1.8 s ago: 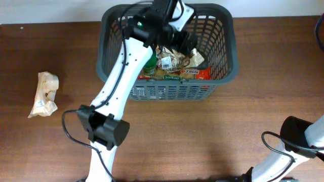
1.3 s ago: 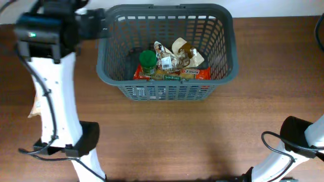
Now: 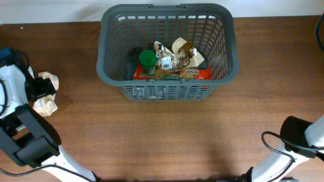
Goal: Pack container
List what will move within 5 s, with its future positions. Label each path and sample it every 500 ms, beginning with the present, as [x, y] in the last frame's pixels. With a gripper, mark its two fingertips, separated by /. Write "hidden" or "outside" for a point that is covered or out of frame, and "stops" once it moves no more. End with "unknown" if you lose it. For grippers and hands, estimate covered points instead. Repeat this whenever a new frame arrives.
crumpled beige pouch: [45, 95] [45, 95] [47, 94] [45, 58] [43, 21] [158, 5] [195, 33] [188, 52] [182, 66] stops
robot's left gripper: [28, 106]/[53, 95] [33, 94]/[57, 87] [44, 103]/[62, 98] [53, 100]/[53, 100] [41, 26]/[41, 26] [157, 7]/[157, 7] [180, 42]/[180, 42] [172, 40]/[189, 57] outside/[152, 5] [13, 10]/[53, 1] [13, 11]/[53, 1]

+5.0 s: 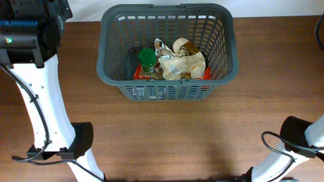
robot's left gripper: [13, 11]/[53, 1] [13, 11]/[53, 1] [13, 11]/[53, 1] [13, 11]/[53, 1] [13, 11]/[53, 1] [13, 11]/[53, 1] [13, 11]/[53, 1] [13, 11]/[53, 1] [13, 11]/[53, 1] [13, 11]/[53, 1] outside/[37, 5]
robot's right gripper: outside outside outside [284, 82]/[319, 92] [252, 97]/[280, 101] [247, 103]/[275, 105] [243, 104]/[270, 107] [234, 106]/[261, 106] [233, 108]/[259, 109] stops

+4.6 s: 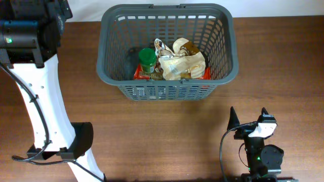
robot's left gripper: [13, 11]/[53, 1] outside/[20, 10] outside outside/[33, 90] [51, 109]/[78, 95] [63, 122]/[88, 110] [71, 124]/[94, 113] [69, 123]/[97, 115] [73, 120]/[101, 117] stops

